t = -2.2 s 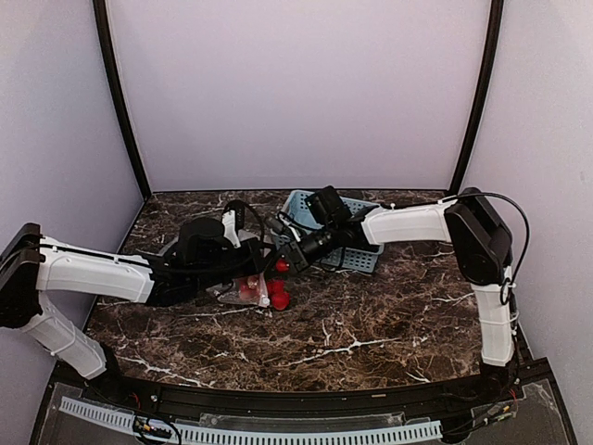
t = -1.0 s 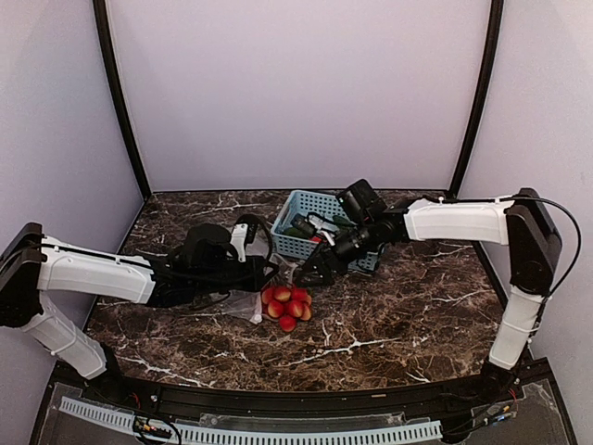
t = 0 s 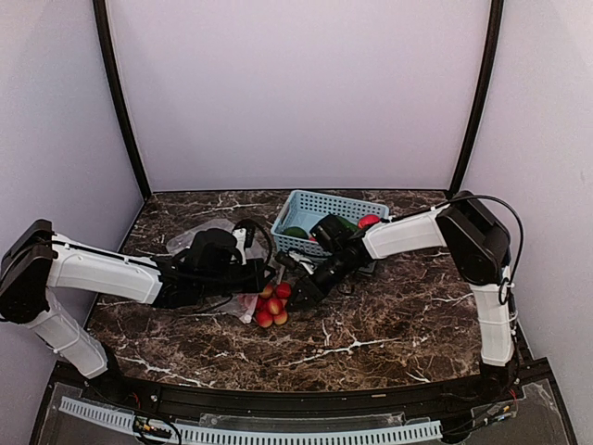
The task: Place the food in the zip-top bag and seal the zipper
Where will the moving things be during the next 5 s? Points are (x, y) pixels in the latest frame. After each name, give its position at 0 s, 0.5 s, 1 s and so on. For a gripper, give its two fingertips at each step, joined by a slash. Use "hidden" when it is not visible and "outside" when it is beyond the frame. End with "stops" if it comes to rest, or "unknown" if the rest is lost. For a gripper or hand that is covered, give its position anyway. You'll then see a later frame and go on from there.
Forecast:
clear zip-top bag: (222, 269) (220, 269) (219, 269) (219, 269) (219, 269) (224, 270) (239, 272) (245, 271) stops
bunch of red lychees: (271, 304) (269, 304) (270, 304) (270, 304) (270, 304) (275, 305) (285, 309) (287, 309) (286, 309) hidden (283, 312)
robot's left gripper: (274, 273)/(275, 273) (270, 280)/(270, 280) (269, 281)/(270, 281) (269, 281)/(269, 281) (271, 280)/(271, 280) (264, 281)/(264, 281) (258, 271)/(278, 278) (296, 289)/(320, 312) (287, 291)/(306, 318) (274, 285)/(282, 297) (275, 278)/(284, 290)
robot's right gripper: (287, 308)/(291, 304) (278, 297)/(280, 295) (293, 286)/(297, 284) (288, 287)/(296, 286) (279, 280)/(285, 281) (288, 282)/(288, 282) (297, 277)/(298, 277) (301, 282)/(302, 282) (300, 282)/(300, 282) (303, 285)/(303, 285) (305, 285)/(305, 285)

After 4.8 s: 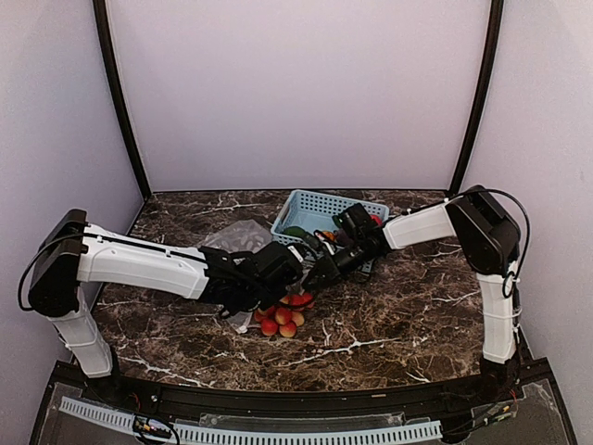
bunch of red lychees: (283, 312) (284, 312) (275, 312) (272, 310) (281, 305) (291, 300) (296, 293) stops
robot's left gripper: (268, 272)/(272, 277) (293, 285)/(309, 310) (291, 297)/(299, 326) (278, 292)/(281, 308) (277, 274)/(281, 288) (267, 232)/(289, 262) (246, 277)/(273, 294) (281, 308)/(306, 330) (260, 304)/(286, 323) (276, 305)/(303, 320) (277, 310)/(301, 326)
robot's right gripper: (305, 286)/(305, 286) (305, 285)/(305, 285) (305, 286)/(305, 286) (306, 286)/(306, 286) (307, 284)/(307, 284) (305, 254)/(305, 254) (301, 239)/(301, 239) (302, 256)/(302, 256) (311, 270)/(312, 270) stops

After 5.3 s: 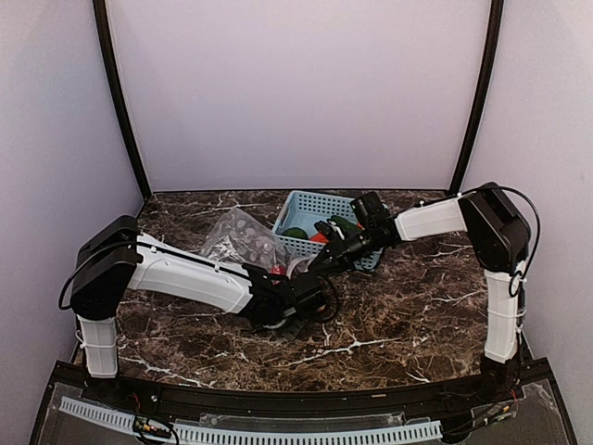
clear zip-top bag: (253, 263) (259, 265) (260, 266) (261, 266) (262, 266) (261, 266) (259, 267) (248, 271) (236, 280) stops
bunch of red lychees: (296, 292) (298, 299) (299, 303) (300, 304) (300, 304) (298, 304) (294, 305) (285, 304) (277, 302) (276, 300) (267, 299)
robot's left gripper: (282, 313)/(294, 321) (275, 277)/(280, 280) (258, 292)/(276, 308) (278, 282)/(305, 296) (284, 278)/(304, 286) (284, 289)/(284, 289) (279, 294)/(279, 294) (282, 293)/(282, 293) (281, 290)/(281, 290) stops
robot's right gripper: (310, 270)/(310, 270) (315, 259)/(316, 260) (328, 257)/(332, 256) (333, 273)/(337, 260) (333, 278)/(337, 266) (321, 306)/(324, 296) (314, 319)/(325, 311) (300, 311)/(308, 310) (278, 280)/(283, 284) (302, 274)/(305, 272) (293, 306)/(293, 306)

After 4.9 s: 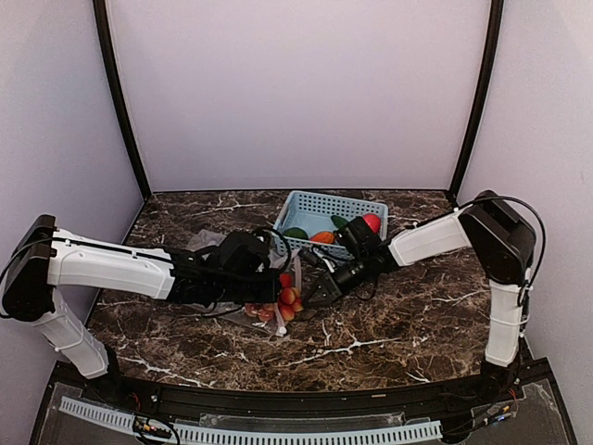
clear zip-top bag: (239, 282) (228, 284) (242, 272) (278, 242) (266, 247) (254, 252) (256, 257) stops
bunch of red lychees: (275, 299) (251, 299) (261, 290) (289, 254) (268, 257) (248, 259) (250, 263) stops
purple eggplant: (355, 240) hidden (355, 240) (355, 240) (355, 240) (355, 240) (355, 239) (354, 235) (343, 200) (323, 246) (308, 258)
robot's left gripper: (280, 286)/(280, 286) (282, 285)/(282, 285) (270, 234)/(270, 234) (252, 223)/(252, 223) (250, 193)/(250, 193) (254, 225)/(255, 225) (269, 236)/(269, 236) (272, 231)/(273, 231) (277, 226)/(277, 226) (277, 226)/(277, 226) (286, 232)/(286, 232)
robot's right gripper: (303, 305)/(303, 305) (276, 295)/(276, 295) (330, 225)/(330, 226) (348, 204)/(352, 204) (345, 186)/(353, 182) (349, 232)/(360, 226) (352, 245)/(364, 237) (354, 243)/(365, 237) (350, 205)/(354, 199) (334, 246)/(334, 243) (316, 252)/(320, 253)

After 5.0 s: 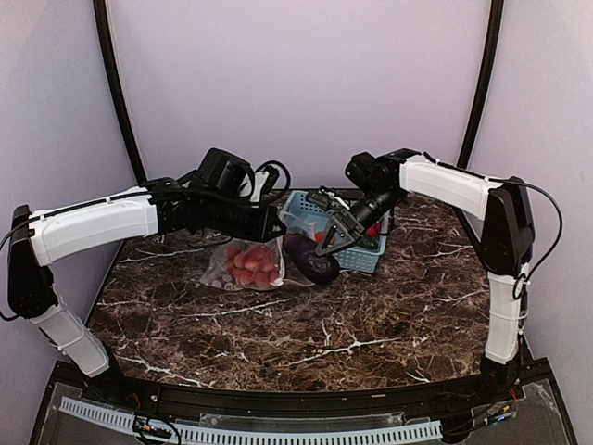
purple eggplant: (309, 258) (284, 258) (271, 262) (269, 265) (270, 272) (269, 271) (269, 272) (269, 270) (265, 262) stops
green cucumber: (354, 234) (354, 234) (354, 234) (354, 234) (353, 234) (353, 234) (352, 218) (336, 177) (318, 220) (316, 254) (300, 255)
robot's left gripper: (285, 231)/(285, 231) (288, 231)/(288, 231) (275, 230)/(275, 230) (259, 213)/(259, 213) (259, 235)/(259, 235) (266, 235)/(266, 236) (268, 239)/(269, 239) (273, 229)/(274, 229) (274, 215)/(274, 215) (282, 223)/(283, 223) (286, 227)/(286, 227)
robot's right gripper: (317, 253)/(321, 255) (282, 258)/(291, 257) (318, 222)/(325, 219) (349, 229)/(359, 222) (348, 232)/(359, 223) (341, 242)/(349, 234) (343, 222)/(351, 215) (325, 171)/(327, 169) (303, 226)/(304, 226) (306, 258)/(310, 256) (284, 256)/(295, 250)

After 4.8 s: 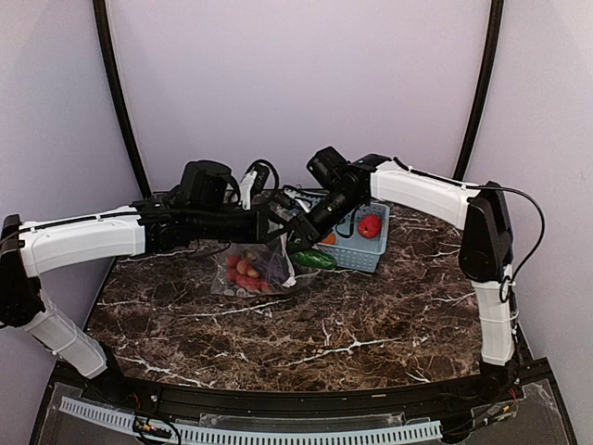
green cucumber: (301, 255) (298, 256) (295, 255) (289, 251) (276, 250) (265, 253) (256, 258) (251, 259) stops
light blue basket: (331, 230) (331, 230) (331, 230) (331, 230) (331, 230) (331, 230) (331, 230) (331, 230) (348, 256) (350, 264) (350, 264)
dark green avocado: hidden (295, 235) (295, 235) (295, 235) hidden hidden (295, 235) (295, 235) (314, 244) stops
orange-red mango: (322, 239) (322, 239) (322, 239) (322, 239) (322, 239) (322, 239) (322, 239) (322, 239) (332, 265) (330, 281) (329, 283)
red apple: (370, 225) (370, 225) hidden (370, 225) (370, 225) (370, 225) (370, 225) hidden (387, 276) (379, 282) (378, 283)
robot's left gripper: (289, 227)/(289, 227) (277, 223)/(277, 223) (274, 223)/(275, 223) (274, 223)/(275, 223) (280, 227)/(280, 227) (278, 226)/(278, 226) (268, 226)/(268, 226) (246, 214)/(246, 214) (242, 217)/(242, 217) (244, 219)/(244, 219) (246, 222)/(247, 222)
robot's right gripper: (280, 253)/(289, 249) (311, 234)/(319, 226) (323, 267)/(329, 259) (320, 263)/(323, 257) (298, 262)/(302, 257) (283, 252)/(291, 244) (330, 219)/(339, 213) (349, 241)/(359, 233) (345, 283)/(352, 271) (337, 269)/(343, 255) (331, 266)/(338, 254)

